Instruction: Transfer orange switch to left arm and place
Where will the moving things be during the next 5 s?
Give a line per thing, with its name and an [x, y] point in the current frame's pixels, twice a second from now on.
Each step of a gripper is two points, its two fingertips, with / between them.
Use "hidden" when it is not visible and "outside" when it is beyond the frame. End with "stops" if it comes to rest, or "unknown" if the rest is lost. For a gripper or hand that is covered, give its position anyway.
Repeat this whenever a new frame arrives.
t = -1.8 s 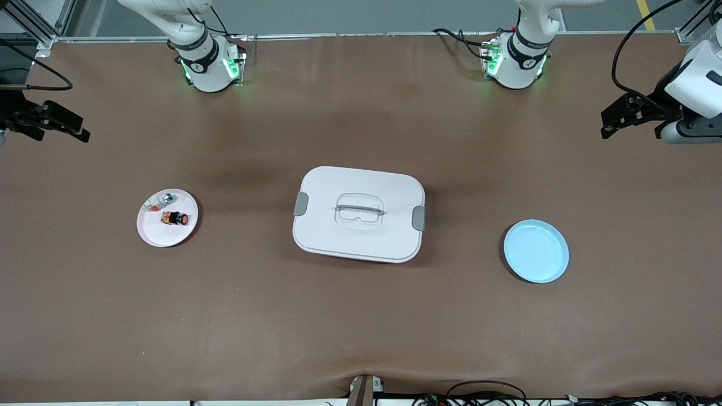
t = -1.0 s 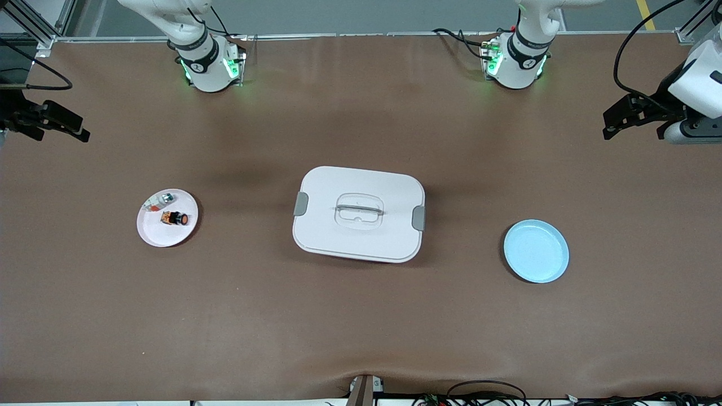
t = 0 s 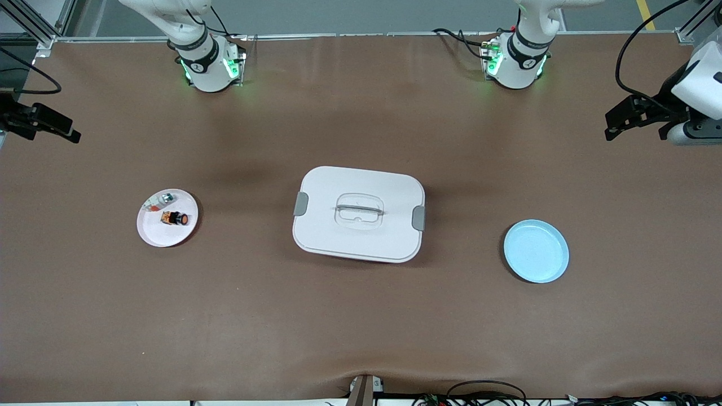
robot's right gripper: [37, 136]/[78, 139] [60, 164]/[96, 168] [66, 179]/[101, 183] [88, 198]/[121, 202] [119, 206]/[148, 210] [139, 210]/[166, 214] [149, 213]/[176, 216] [155, 216]/[182, 219] [158, 217]/[184, 219] [164, 218]/[184, 219] [167, 214]/[186, 216]

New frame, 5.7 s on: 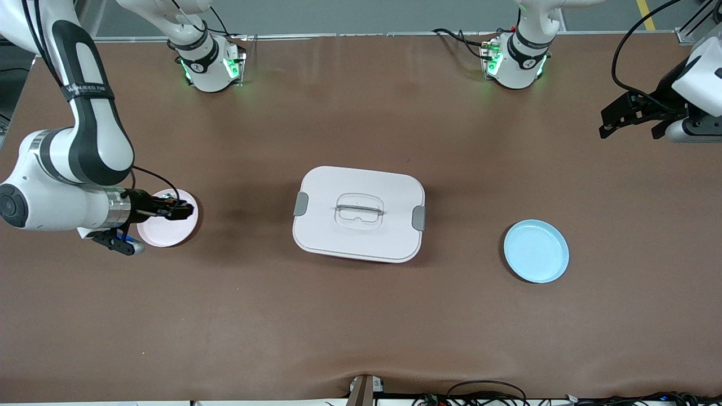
orange and black switch: [180, 209] [213, 201] [245, 194] [279, 191] [320, 189] [349, 189] [371, 193] [386, 197] [389, 198] [391, 199] [404, 211]
robot's left gripper: [603, 134]/[651, 135] [592, 134]/[639, 136] [561, 128]/[606, 135] [503, 137]/[544, 151] [446, 153]/[479, 169] [410, 163]/[438, 175] [393, 177]/[413, 184] [383, 192]/[401, 199] [383, 196]/[394, 202] [384, 197]/[393, 202] [396, 205]/[407, 211]
robot's right gripper: [170, 203]/[190, 210] [205, 194]/[223, 208] [244, 184]/[260, 203] [280, 181]/[293, 205] [323, 181]/[332, 208] [359, 185]/[365, 214] [377, 186]/[381, 216] [392, 188]/[395, 218] [394, 190]/[397, 220] [394, 191]/[397, 221] [396, 190]/[398, 226]

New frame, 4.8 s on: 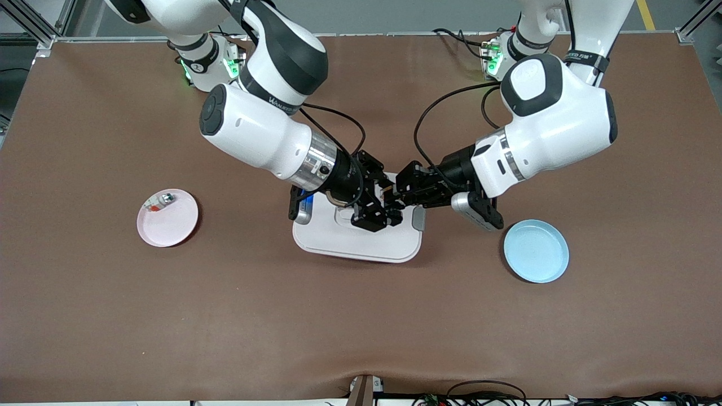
orange and black switch: [391, 200] [417, 222] [463, 231] [510, 237] [548, 242] [553, 250] [541, 256] stops
robot's left gripper: [385, 198]/[395, 204] [410, 214]/[421, 220] [446, 225]/[458, 232] [512, 228]/[523, 237] [548, 234]/[557, 244] [554, 243]/[560, 254] [542, 249]/[547, 260] [539, 247]/[543, 258] [539, 246]/[543, 258] [548, 243]/[562, 272] [563, 237]/[593, 263]
robot's right gripper: [396, 191]/[398, 222] [391, 189]/[392, 230] [347, 195]/[357, 232] [286, 200]/[309, 229] [230, 204]/[261, 224] [161, 204]/[198, 214] [101, 195]/[141, 199] [83, 183]/[124, 187] [88, 182]/[128, 186] stops

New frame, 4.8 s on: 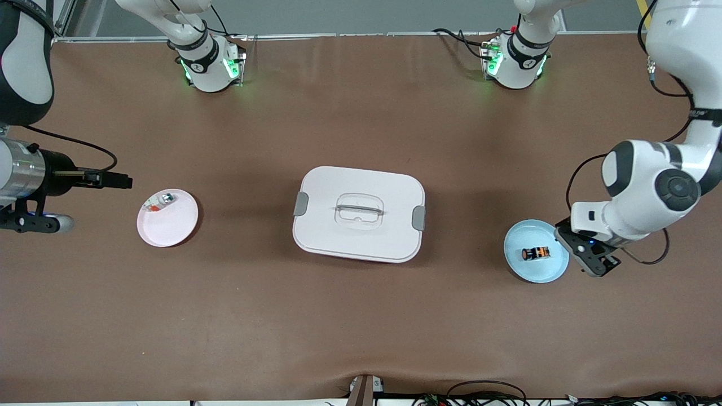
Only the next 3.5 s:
robot's left gripper: [559, 240]/[583, 268] [585, 230]/[624, 252] [595, 214]/[641, 221] [608, 188]/[658, 191] [611, 152]/[662, 155] [602, 127]/[652, 129] [606, 124]/[656, 125] [611, 131]/[660, 131]
robot's right gripper: [89, 179]/[130, 183] [73, 169]/[115, 173] [66, 168]/[109, 172] [52, 162]/[96, 167] [59, 152]/[101, 157] [59, 143]/[102, 148] [67, 141]/[110, 144] [70, 137]/[113, 141]

